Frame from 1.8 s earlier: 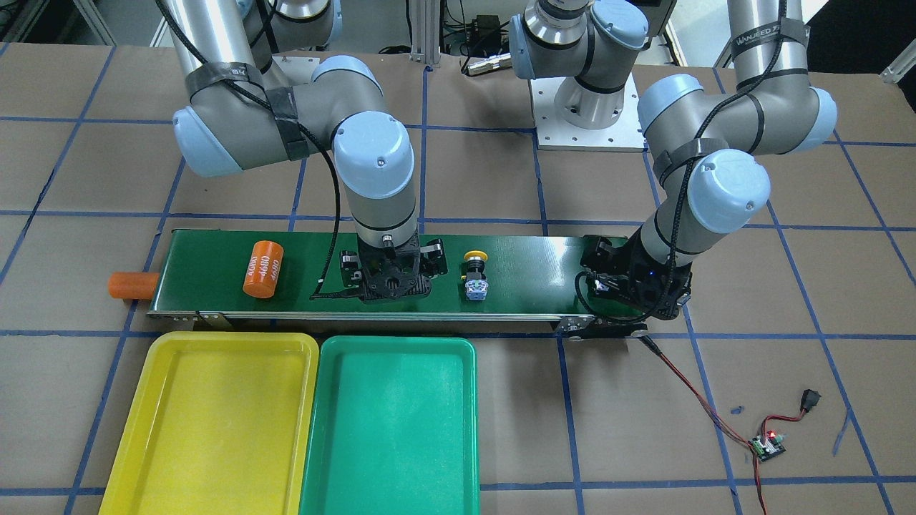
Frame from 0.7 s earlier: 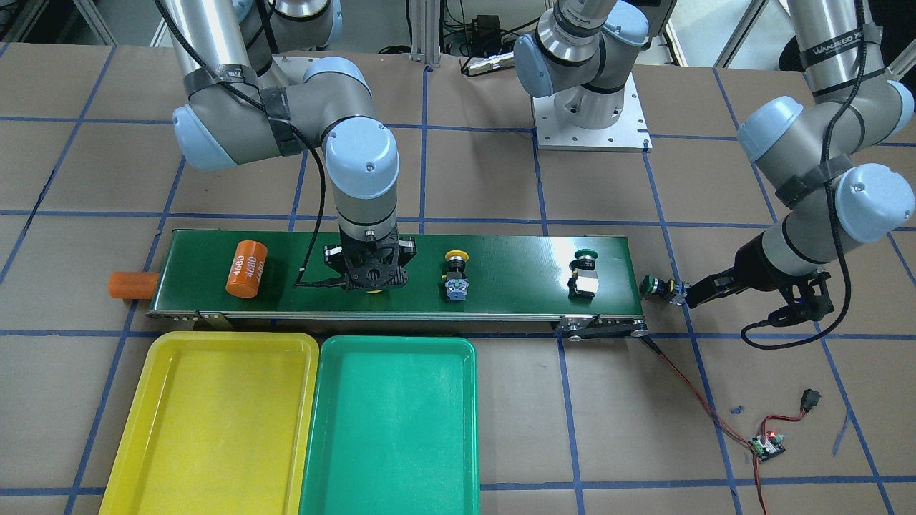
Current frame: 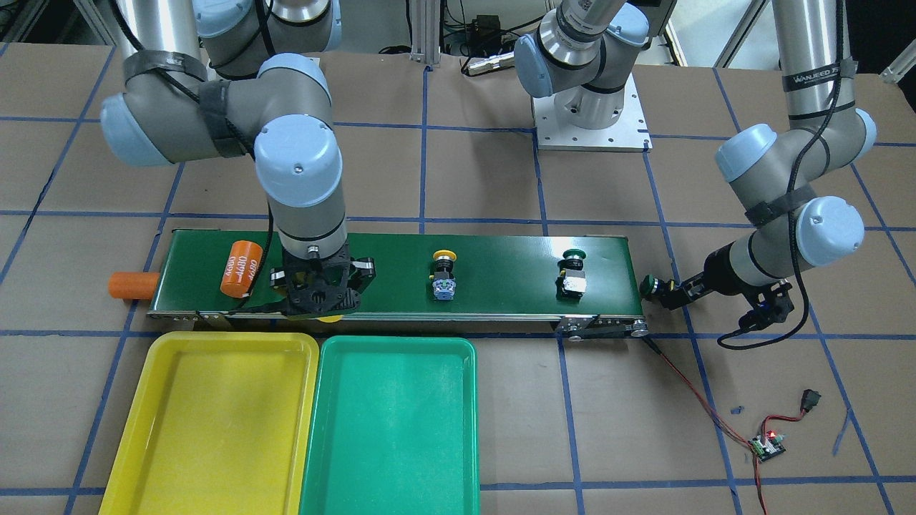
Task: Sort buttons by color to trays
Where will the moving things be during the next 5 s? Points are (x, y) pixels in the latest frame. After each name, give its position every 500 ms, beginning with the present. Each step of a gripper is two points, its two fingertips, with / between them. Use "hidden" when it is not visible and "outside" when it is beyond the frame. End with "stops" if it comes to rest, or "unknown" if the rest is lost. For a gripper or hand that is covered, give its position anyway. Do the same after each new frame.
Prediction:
yellow push button: (329, 300) (274, 353) (224, 403) (233, 412) stops
yellow push button: (444, 276) (435, 276) (426, 276) (417, 276) (408, 275) (400, 275) (391, 276) (382, 277) hidden hidden hidden
green push button: (571, 275) (563, 275) (554, 275) (545, 275) (537, 275) (529, 275) (520, 275) (511, 275) (502, 275) (494, 274) (485, 274)
green push button with yellow tab: (663, 292) (670, 288) (681, 285) (731, 289) (682, 285) (636, 280) (624, 275) (615, 273) (607, 273) (598, 274) (590, 274)
orange cylinder with white print: (240, 269) (241, 269) (242, 269) (242, 269) (240, 270) (239, 270) (235, 270) (227, 270) (218, 270) hidden hidden
robot's left gripper: (697, 282)/(663, 302) (686, 291)/(662, 305) (702, 302)/(688, 308) (752, 313)/(734, 317) (698, 323)/(678, 322) (644, 312)/(625, 305) (633, 303)/(615, 296) (624, 299)/(607, 292) (638, 301)/(598, 286) (669, 281)/(614, 263) (687, 222)/(627, 215)
robot's right gripper: (341, 304)/(320, 306) (272, 349)/(249, 354) (240, 400)/(216, 406) (255, 397)/(209, 407) (320, 362)/(260, 370) (382, 307)/(330, 310) (394, 274)/(352, 277) (396, 273)/(351, 276) (393, 276)/(352, 279) (373, 293)/(350, 295) (342, 317)/(315, 321)

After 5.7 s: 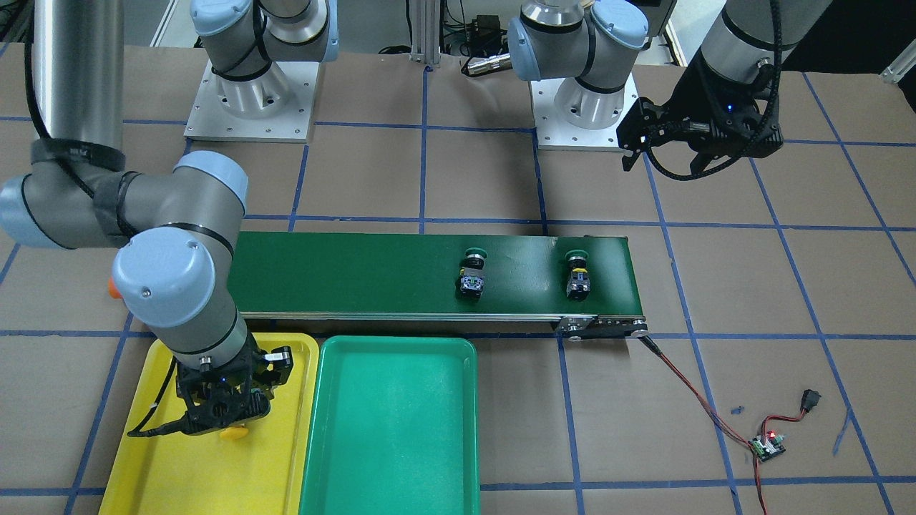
green push button: (472, 273) (463, 273) (454, 273) hidden hidden hidden hidden hidden hidden hidden (341, 406)
green push button with yellow tab: (577, 275) (567, 275) (558, 275) (549, 275) (540, 275) (531, 275) (522, 275) (513, 275) (504, 275) (494, 275) (485, 275)
orange cylinder with white print: hidden hidden (159, 272) (131, 294) (80, 336) (29, 378) hidden hidden hidden hidden hidden
plain orange cylinder: (135, 286) (135, 286) (135, 286) (136, 281) (139, 272) (142, 262) (144, 255) (145, 254) hidden hidden hidden
robot's left gripper: (687, 174)/(626, 169) (664, 173)/(603, 170) stops
robot's right gripper: (268, 393)/(240, 400) (277, 406)/(243, 413) (300, 410)/(246, 420) (363, 370)/(301, 377) (402, 314)/(348, 315) (439, 288)/(389, 285) (434, 275)/(389, 272) (426, 284)/(403, 282) (420, 299)/(396, 297) (374, 349)/(348, 349) (350, 397)/(323, 398)

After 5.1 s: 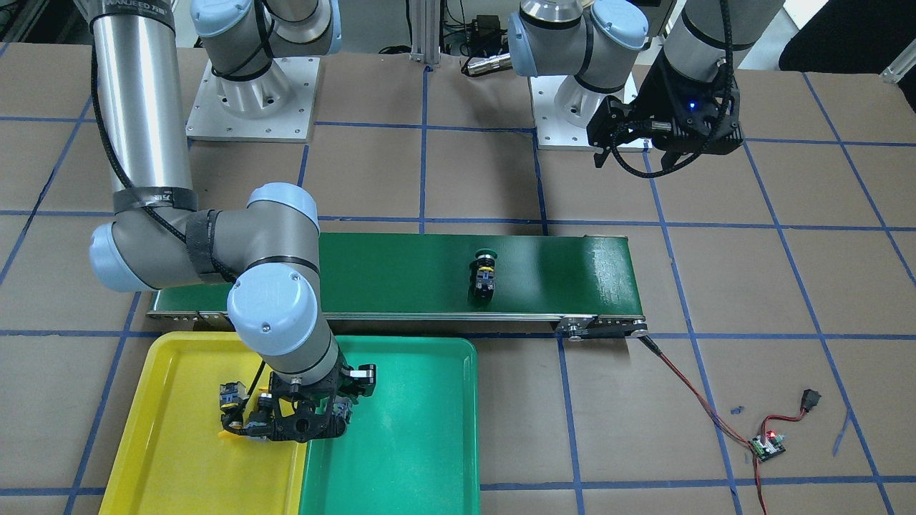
green push button with yellow tab: (484, 275) (474, 275) (465, 276) (455, 276) (445, 276) hidden hidden hidden hidden hidden hidden
robot's right gripper: (353, 398)/(321, 399) (384, 387)/(325, 390) (454, 336)/(396, 333) (473, 275)/(419, 270) (464, 270)/(415, 265) (458, 285)/(418, 282) (442, 294)/(423, 293) (430, 315)/(409, 313) (381, 373)/(359, 374) (345, 410)/(323, 411) (341, 428)/(319, 429)

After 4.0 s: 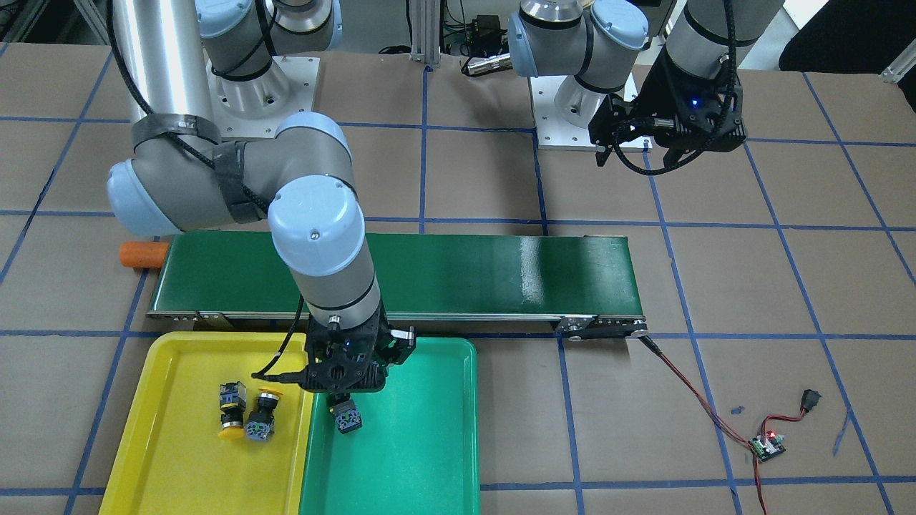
robot's right gripper: (384, 369)/(362, 369) (345, 409)/(323, 410) (342, 427)/(320, 428) (337, 454)/(315, 455) (348, 465)/(326, 465) (399, 445)/(378, 443) (425, 436)/(384, 433) (427, 414)/(363, 411) (378, 307)/(307, 304) (334, 186)/(263, 180) (303, 130)/(234, 121)

